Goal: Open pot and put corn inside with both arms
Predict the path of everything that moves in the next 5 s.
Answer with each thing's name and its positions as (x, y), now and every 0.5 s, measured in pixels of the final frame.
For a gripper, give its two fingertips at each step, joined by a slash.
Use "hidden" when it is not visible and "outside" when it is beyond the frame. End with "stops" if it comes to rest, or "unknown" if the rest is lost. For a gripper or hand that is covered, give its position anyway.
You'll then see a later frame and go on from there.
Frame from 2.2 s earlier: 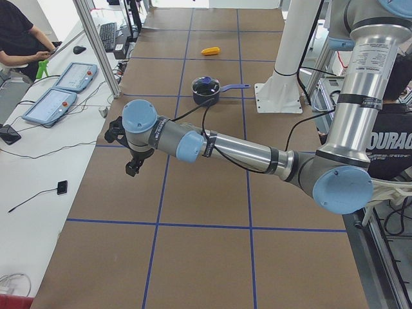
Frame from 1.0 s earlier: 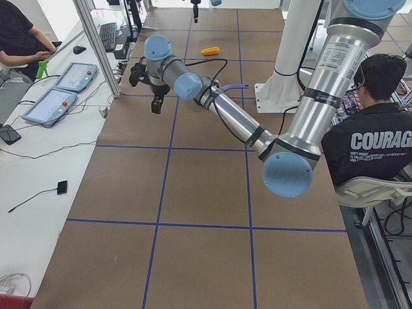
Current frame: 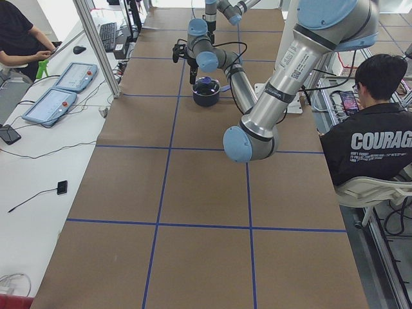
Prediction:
robot's left gripper: (193, 84)/(195, 70) (200, 80)/(201, 67) (202, 80)/(204, 68) (205, 80)/(206, 68) (206, 79)/(207, 67) (205, 82)/(206, 71) (202, 84)/(205, 73) (201, 85)/(204, 75) (200, 86)/(203, 76) (200, 87)/(202, 78) (201, 86)/(202, 80)
robot's right gripper: (211, 49)/(208, 44) (214, 51)/(211, 45) (214, 53)/(211, 47) (213, 55)/(210, 50) (209, 53)/(208, 51) (201, 50)/(200, 47) stops

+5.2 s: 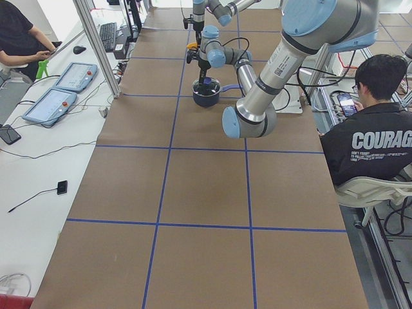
glass lid with blue knob: (206, 84) (206, 84) (206, 84) (206, 84) (206, 84) (206, 84) (206, 84) (207, 83) (208, 82) (204, 89) (199, 106)
yellow corn cob: (196, 46) (196, 46) (196, 46) (196, 46) (196, 46) (196, 46) (195, 46) (195, 46) (195, 47) (193, 50) (192, 57)
robot's left gripper: (201, 86)/(202, 79) (200, 87)/(203, 78) (201, 87)/(203, 77) (202, 87)/(204, 78) (203, 89)/(206, 80) (204, 87)/(207, 78) (204, 87)/(206, 79) (204, 87)/(206, 79) (206, 82)/(209, 75) (204, 85)/(208, 78) (192, 108)/(198, 101)
robot's right gripper: (198, 49)/(197, 46) (198, 49)/(197, 46) (198, 49)/(197, 46) (198, 49)/(197, 46) (198, 49)/(197, 47) (198, 49)/(197, 47) (198, 50)/(197, 47) (198, 50)/(197, 47) (197, 50)/(196, 47) (194, 51)/(193, 48) (193, 60)/(193, 57)

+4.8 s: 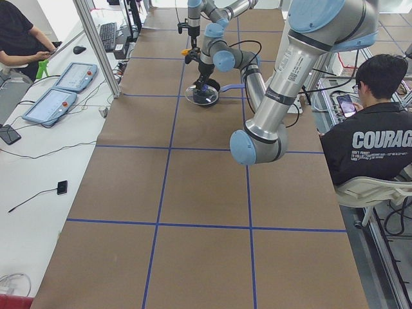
glass lid with blue knob: (202, 94) (197, 119) (193, 144) (189, 169) (190, 170) (190, 172) (189, 175) (188, 177) (187, 178) (186, 179) (185, 180)
yellow corn cob: (191, 52) (193, 61) (196, 71) (198, 80) (205, 85) (206, 89) (207, 94) stops
robot's left gripper: (198, 94)/(203, 87) (185, 125)/(192, 117) (181, 155)/(189, 146) (185, 169)/(193, 159) (186, 169)/(194, 159) (186, 170)/(194, 160) (186, 174)/(193, 164) (185, 176)/(192, 166) (182, 177)/(189, 167) (181, 180)/(188, 170) (181, 180)/(188, 170)
robot's right gripper: (193, 56)/(193, 53) (194, 65)/(194, 62) (195, 74)/(195, 71) (198, 84)/(199, 80) (206, 90)/(206, 86) (206, 90)/(206, 82) (197, 83)/(198, 74) (194, 79)/(195, 71) stops

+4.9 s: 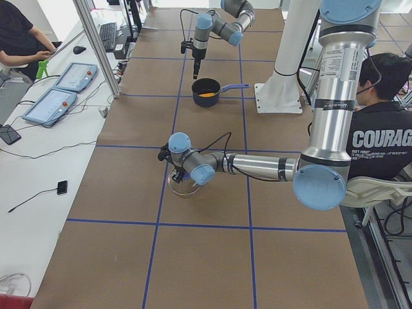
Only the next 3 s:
robot's left gripper: (181, 180)/(188, 170) (180, 181)/(187, 170) (179, 180)/(187, 168) (169, 170)/(179, 155) (155, 179)/(167, 163) (134, 193)/(150, 174) (128, 199)/(145, 179)
robot's right gripper: (194, 79)/(195, 71) (193, 78)/(194, 70) (192, 77)/(193, 69) (181, 60)/(182, 52) (176, 33)/(175, 27) (181, 13)/(180, 8) (191, 3)/outside

